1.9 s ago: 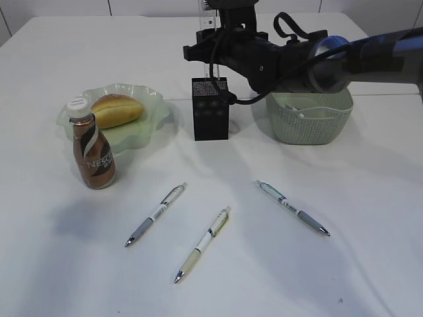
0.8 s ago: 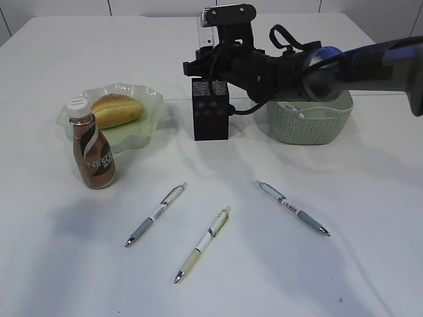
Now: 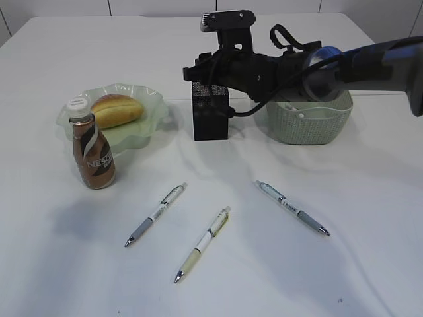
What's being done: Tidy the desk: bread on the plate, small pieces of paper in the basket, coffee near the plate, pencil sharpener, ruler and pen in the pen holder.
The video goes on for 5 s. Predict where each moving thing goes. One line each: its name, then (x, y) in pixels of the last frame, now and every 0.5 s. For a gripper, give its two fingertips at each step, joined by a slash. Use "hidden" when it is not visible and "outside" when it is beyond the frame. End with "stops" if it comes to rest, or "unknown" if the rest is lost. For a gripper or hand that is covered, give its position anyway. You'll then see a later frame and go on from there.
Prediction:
robot's right gripper: (197, 67)/(214, 64) (192, 67)/(208, 65) (197, 62)/(214, 55) (234, 87)/(251, 77) (252, 90)/(271, 81) (274, 163)/(289, 151) (289, 196)/(302, 182) (276, 199)/(288, 186) (280, 197)/(293, 185) (277, 200)/(291, 189) (277, 208)/(291, 198)

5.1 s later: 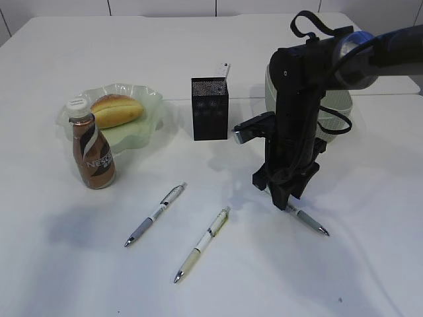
light blue pen: (293, 208) (293, 208) (293, 208) (293, 208) (292, 211) (282, 198) (270, 184) (269, 146) (265, 110) (254, 59) (240, 29)
robot's right gripper: (277, 208)/(291, 198) (277, 214)/(291, 204) (277, 212)/(288, 205) (278, 213)/(288, 206) (281, 211)/(286, 208) (269, 194)/(274, 192) (260, 181)/(265, 179) (257, 147)/(263, 145) (257, 112)/(263, 110) (247, 57)/(253, 55) (237, 26)/(243, 25)

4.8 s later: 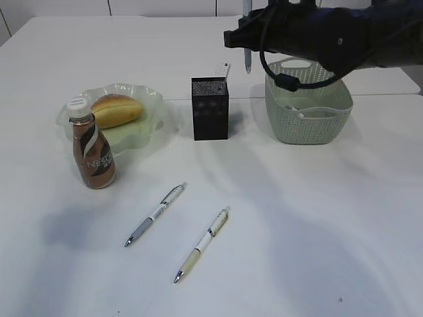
light blue pen: (247, 28) (228, 30) (214, 35) (212, 51) (210, 68) (209, 85) (208, 101) stops
robot's right gripper: (243, 28)/(249, 27) (219, 21)/(225, 20) (209, 43)/(215, 42) (208, 58)/(213, 57) (207, 61)/(212, 60) (202, 65)/(215, 62) (199, 60)/(217, 57) (209, 45)/(230, 42) (234, 82)/(256, 79) (235, 60)/(258, 59) (275, 52)/(300, 48)

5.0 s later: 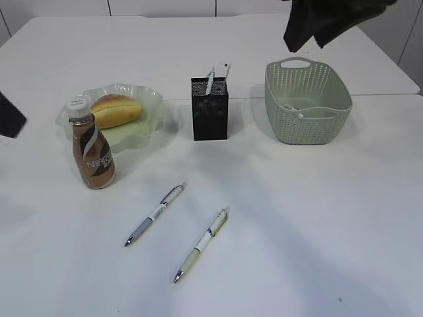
robot's left gripper: outside/(12, 124) (99, 126)/(119, 137) (117, 132)/(136, 143) (124, 164)/(141, 176) (150, 181)/(165, 194) (152, 197)/(167, 210) (156, 196)/(173, 207) (156, 197)/(172, 207) (156, 199)/(172, 209) (157, 206)/(173, 215) (163, 209)/(167, 212)
robot's right gripper: (284, 46)/(310, 43) (342, 31)/(371, 24) (382, 159)/(407, 146) (350, 258)/(369, 241) (337, 245)/(355, 228) (333, 245)/(351, 230) stops

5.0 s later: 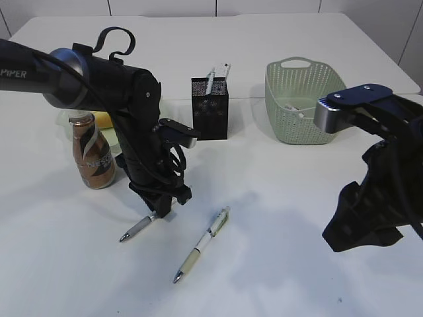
white pen with grey grip: (154, 216) (155, 204) (160, 179) (168, 147) (180, 102) (191, 60) (199, 31) (206, 22) (211, 37) (207, 44) (198, 49)
robot's left gripper: (163, 209)/(167, 212) (164, 199)/(168, 201) (170, 181)/(174, 183) (174, 140)/(179, 141) (181, 97)/(186, 98) (195, 52)/(200, 53) (206, 13)/(211, 15) (211, 22)/(215, 23) (212, 31)/(217, 32) (210, 40)/(215, 41) (200, 46)/(204, 46)

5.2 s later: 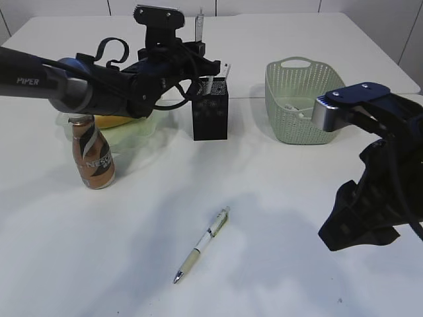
white pen with grey grip: (198, 50) (200, 58) (207, 62) hidden hidden hidden (199, 98) (199, 98) (199, 98) hidden hidden
robot's left gripper: (200, 47)/(205, 48) (201, 55)/(206, 55) (208, 58)/(213, 58) (208, 67)/(214, 68) (207, 67)/(215, 68) (205, 62)/(217, 65) (197, 46)/(210, 49) (189, 64)/(203, 70) (187, 125)/(200, 132) (188, 184)/(204, 192) (197, 225)/(213, 234)
robot's right gripper: (325, 245)/(344, 230) (325, 243)/(343, 228) (324, 242)/(342, 227) (323, 241)/(342, 226) (323, 241)/(342, 226) (323, 241)/(341, 226) (323, 241)/(341, 226) (324, 243)/(343, 228) (322, 250)/(341, 235) (325, 258)/(343, 243) (326, 261)/(344, 246)

